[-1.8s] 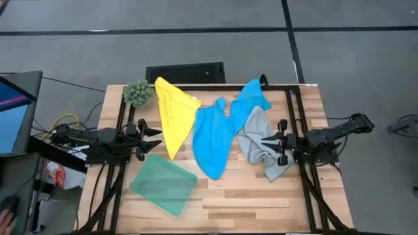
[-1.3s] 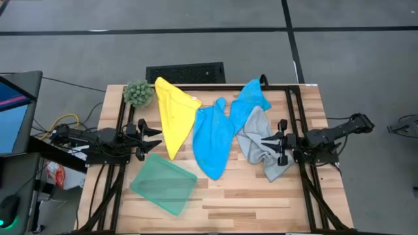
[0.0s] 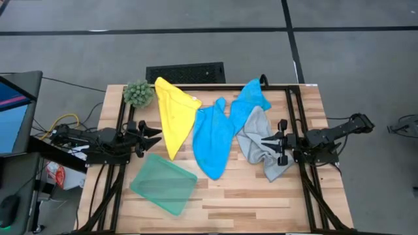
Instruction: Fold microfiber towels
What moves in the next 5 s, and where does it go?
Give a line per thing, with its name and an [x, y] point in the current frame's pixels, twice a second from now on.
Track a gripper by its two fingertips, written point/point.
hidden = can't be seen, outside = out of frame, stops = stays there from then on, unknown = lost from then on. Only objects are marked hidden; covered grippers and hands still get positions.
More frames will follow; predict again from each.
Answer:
robot's left gripper: [162, 131]/[162, 138] [159, 122]/[159, 124] [156, 118]/[154, 117] [156, 118]/[153, 117] [156, 115]/[153, 114] [172, 111]/[175, 112] [189, 111]/[197, 115] [191, 109]/[199, 114] [180, 101]/[188, 105] [176, 104]/[184, 108] [176, 104]/[184, 108]
robot's right gripper: [261, 143]/[261, 139] [261, 137]/[262, 133] [261, 137]/[262, 133] [266, 131]/[266, 128] [296, 106]/[294, 104] [281, 104]/[280, 103] [261, 109]/[262, 108] [244, 106]/[246, 104] [224, 109]/[228, 106] [216, 110]/[220, 106] [217, 109]/[221, 105]

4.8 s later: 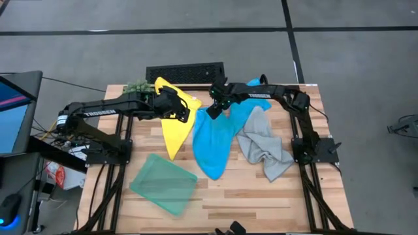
blue microfiber towel with white tag: [213, 139] [213, 139] [213, 139] [214, 138] [217, 140] [218, 144] [220, 147] [222, 147] stops
robot's left gripper: [176, 104]/[184, 108] [176, 104]/[184, 107] [176, 104]/[184, 107] [176, 103]/[185, 107] [189, 113]/[196, 117] [210, 127]/[215, 133] [223, 125]/[226, 133] [228, 127]/[230, 135] [236, 125]/[237, 134] [234, 126]/[237, 135] [234, 129]/[236, 138]
robot's right gripper: [216, 110]/[220, 106] [218, 110]/[221, 106] [218, 112]/[219, 111] [220, 106]/[220, 105] [237, 117]/[237, 117] [244, 139]/[245, 138] [244, 149]/[245, 148] [248, 154]/[255, 150] [265, 146]/[274, 143] stops

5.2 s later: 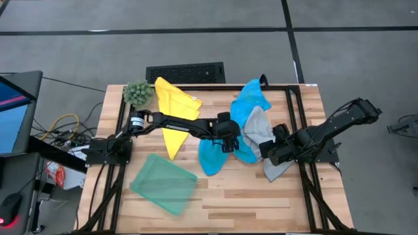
robot's left gripper: [234, 127]/[235, 136] [231, 128]/[232, 137] [226, 122]/[227, 131] [227, 123]/[228, 131] [228, 123]/[229, 131] [230, 125]/[230, 129] [229, 125]/[229, 129] [228, 127]/[228, 127] stops
robot's right gripper: [267, 145]/[275, 142] [267, 145]/[275, 142] [267, 144]/[275, 141] [268, 143]/[276, 141] [268, 143]/[275, 140] [268, 143]/[275, 140] [267, 143]/[274, 140] [258, 154]/[265, 151] [251, 164]/[258, 163] [251, 161]/[258, 160] [246, 163]/[253, 161]

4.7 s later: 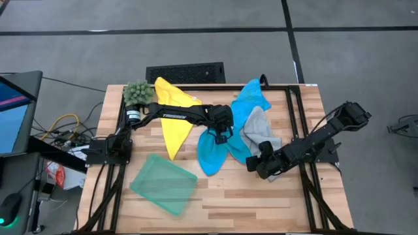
blue microfiber towel with white tag: [222, 148] [222, 148] [223, 146] [225, 137] [226, 123] [225, 122] [228, 129] [234, 117] [246, 95] [241, 124] [238, 148]
robot's left gripper: [227, 127]/[227, 127] [227, 127]/[227, 127] [227, 123]/[227, 124] [230, 105]/[230, 105] [213, 85]/[213, 85] [200, 92]/[201, 92] [205, 109]/[205, 109] [207, 86]/[207, 86] [209, 75]/[209, 75] [207, 138]/[207, 138] [199, 175]/[199, 175]
robot's right gripper: [250, 161]/[257, 159] [246, 162]/[250, 161] [249, 159]/[249, 159] [262, 140]/[262, 140] [268, 117]/[268, 117] [265, 123]/[265, 123] [273, 138]/[273, 138] [282, 103]/[282, 102] [291, 78]/[291, 78] [277, 138]/[278, 138] [269, 190]/[270, 189]

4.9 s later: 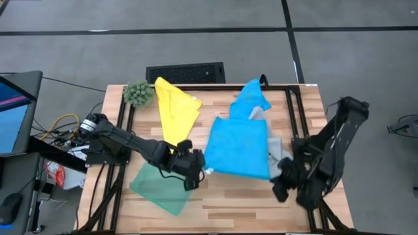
robot's left gripper: [199, 168]/[199, 168] [199, 174]/[199, 174] [207, 148]/[208, 148] [207, 137]/[207, 137] [209, 136]/[209, 136] [210, 133]/[210, 133] [212, 131]/[212, 133] [214, 126]/[216, 133] [211, 162]/[209, 171] stops
robot's right gripper: [270, 182]/[271, 182] [272, 189]/[273, 188] [275, 156]/[275, 155] [269, 146]/[270, 146] [268, 141]/[268, 141] [266, 139]/[267, 139] [265, 140]/[269, 137] [260, 144]/[265, 137] [262, 174]/[262, 165] stops

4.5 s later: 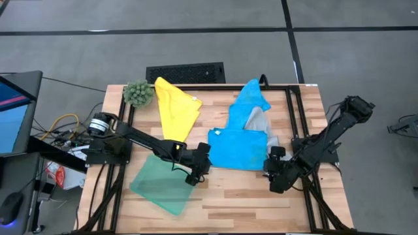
robot's left gripper: [212, 165]/[209, 173] [212, 163]/[209, 171] [206, 164]/[203, 172] [198, 163]/[195, 172] [211, 161]/[208, 169] [210, 159]/[207, 167] [208, 162]/[207, 165] [208, 162]/[207, 165] [209, 163]/[208, 166] [211, 163]/[211, 163] [207, 163]/[207, 163]
robot's right gripper: [263, 176]/[264, 167] [262, 175]/[262, 166] [262, 173]/[262, 164] [258, 168]/[259, 159] [257, 169]/[259, 160] [257, 169]/[259, 160] [257, 171]/[258, 162] [260, 172]/[261, 164] [263, 172]/[263, 165] [262, 169]/[262, 168] [261, 173]/[261, 172]

